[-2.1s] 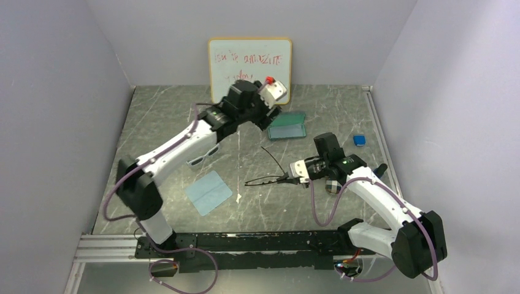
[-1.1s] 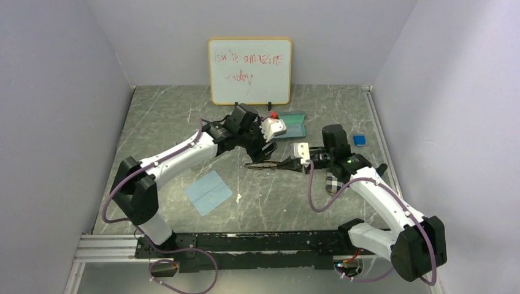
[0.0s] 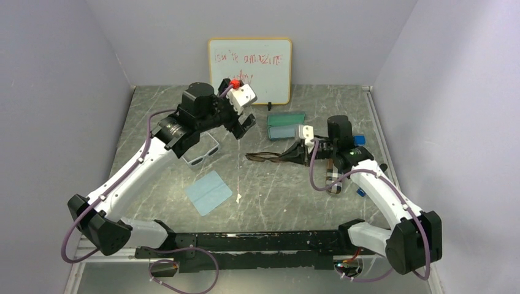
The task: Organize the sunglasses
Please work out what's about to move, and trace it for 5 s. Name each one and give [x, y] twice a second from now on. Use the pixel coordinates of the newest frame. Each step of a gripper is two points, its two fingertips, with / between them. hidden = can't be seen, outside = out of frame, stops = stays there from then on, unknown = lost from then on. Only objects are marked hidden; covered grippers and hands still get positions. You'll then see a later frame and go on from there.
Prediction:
brown sunglasses: [266, 157] [271, 148] [276, 143] [278, 142] [279, 143] [279, 144] stops
robot's left gripper: [241, 99]/[256, 122] [243, 102]/[251, 130] [256, 124]/[259, 150] [265, 129]/[265, 154] [264, 133]/[265, 146] [264, 135]/[265, 148] [264, 138]/[264, 151] [265, 141]/[265, 154] stops
robot's right gripper: [279, 157]/[279, 157] [283, 147]/[283, 147] [287, 134]/[287, 134] [288, 133]/[288, 133] [289, 134]/[289, 134] [291, 138]/[288, 134] [299, 161]/[299, 134] [295, 167]/[293, 139] [283, 165]/[281, 139] [281, 158]/[282, 138] [281, 155]/[281, 142]

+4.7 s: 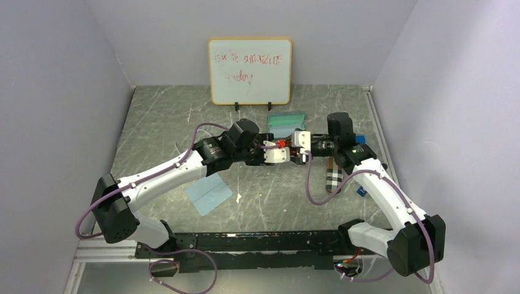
brown sunglasses: [279, 148] [280, 148] [285, 136] [289, 133] [289, 132] [288, 129] [287, 127] [285, 129] stops
robot's left gripper: [265, 142]/[266, 155] [265, 144]/[265, 156] [244, 122]/[250, 147] [209, 134]/[220, 155] stops
robot's right gripper: [281, 156]/[281, 141] [281, 156]/[281, 143] [283, 150]/[283, 137] [297, 140]/[297, 129] [295, 140]/[294, 130] [293, 134]/[293, 124] [292, 133]/[291, 123] [289, 135]/[288, 125] [289, 132]/[288, 122] [289, 135]/[288, 125] [290, 137]/[289, 125]

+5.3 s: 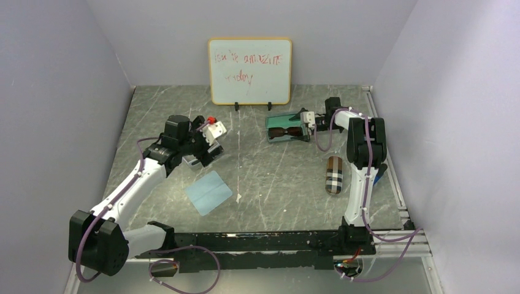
robot's left gripper: [206, 134]/[218, 153] [207, 135]/[219, 154] [212, 128]/[224, 147] [255, 83]/[269, 99] [275, 110]/[287, 120] [276, 109]/[287, 116] [276, 112]/[286, 117] [277, 115]/[286, 120] [278, 117]/[285, 120] stops
robot's right gripper: [290, 138]/[288, 121] [292, 139]/[290, 121] [297, 129]/[297, 109] [293, 140]/[300, 126] [286, 145]/[294, 140] [284, 146]/[290, 143] [288, 146]/[288, 146] [290, 149]/[290, 149] [289, 143]/[289, 143] stops

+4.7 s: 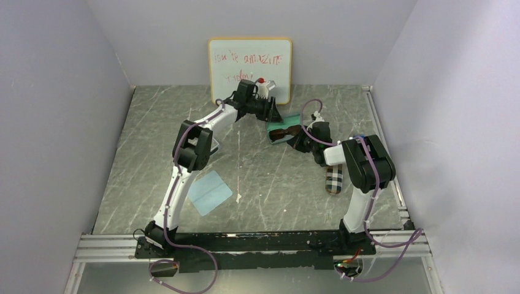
robot's left gripper: [278, 120]/[283, 122] [278, 118]/[284, 119] [279, 114]/[284, 114] [280, 114]/[282, 115] [281, 114]/[281, 114] [283, 118]/[283, 119] [284, 124]/[284, 124] [283, 136]/[284, 137] [277, 117]/[288, 127] [287, 116]/[293, 133] [280, 123]/[285, 138]
robot's right gripper: [288, 142]/[289, 142] [288, 142]/[288, 142] [288, 141]/[288, 141] [288, 141]/[288, 141] [288, 141]/[288, 141] [288, 141]/[288, 141] [287, 141]/[288, 141] [288, 141]/[288, 141] [296, 132]/[304, 130] [321, 128]/[342, 121] [328, 128]/[349, 121]

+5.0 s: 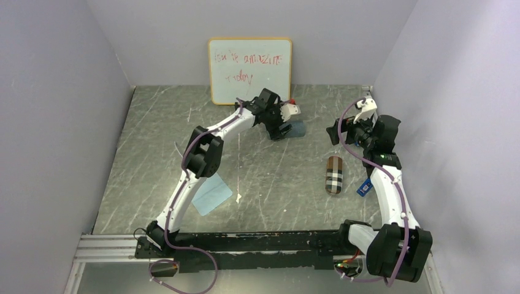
grey glasses case with green lining: [286, 130] [284, 129] [275, 130] [265, 130] stops
plaid glasses case: [334, 175] [334, 175] [334, 175] [334, 175] [334, 175] [334, 175] [336, 175] [338, 176] [329, 167] [312, 154] [297, 151]
robot's left gripper: [279, 123]/[284, 138] [275, 124]/[279, 137] [258, 125]/[261, 138] [256, 123]/[261, 140] [243, 108]/[253, 126] [214, 117]/[229, 135] [212, 120]/[228, 137] [213, 120]/[229, 138] [225, 125]/[239, 144] [261, 117]/[268, 137] [286, 129]/[288, 149]
robot's right gripper: [328, 128]/[349, 122] [328, 129]/[348, 123] [328, 130]/[349, 124] [331, 137]/[353, 131] [337, 158]/[358, 153] [329, 167]/[347, 162] [326, 166]/[340, 162] [327, 170]/[342, 165] [321, 162]/[333, 158] [302, 133]/[308, 123] [295, 149]/[295, 135]

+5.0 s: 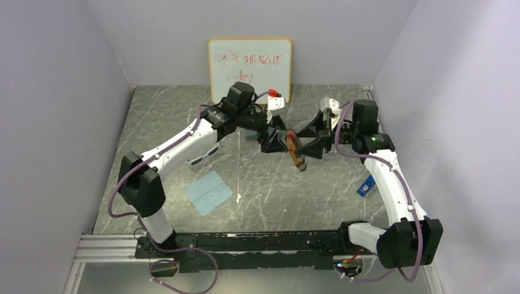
plaid glasses case: [296, 150] [295, 150] [296, 150] [296, 149] [296, 148] [294, 145] [293, 142] stops
robot's left gripper: [287, 130]/[288, 150] [291, 135]/[290, 155] [294, 140]/[293, 159] [296, 144]/[295, 160] [295, 145]/[295, 158] [292, 142]/[293, 154] [291, 139]/[292, 151] [288, 137]/[289, 149] [287, 144]/[287, 156] stops
robot's right gripper: [295, 149]/[295, 136] [295, 150]/[296, 136] [295, 150]/[296, 136] [295, 150]/[296, 135] [295, 155]/[297, 131] [294, 152]/[301, 130] [294, 148]/[304, 128] [299, 142]/[312, 123] [304, 135]/[319, 117] [300, 145]/[306, 130] [301, 140]/[303, 135]

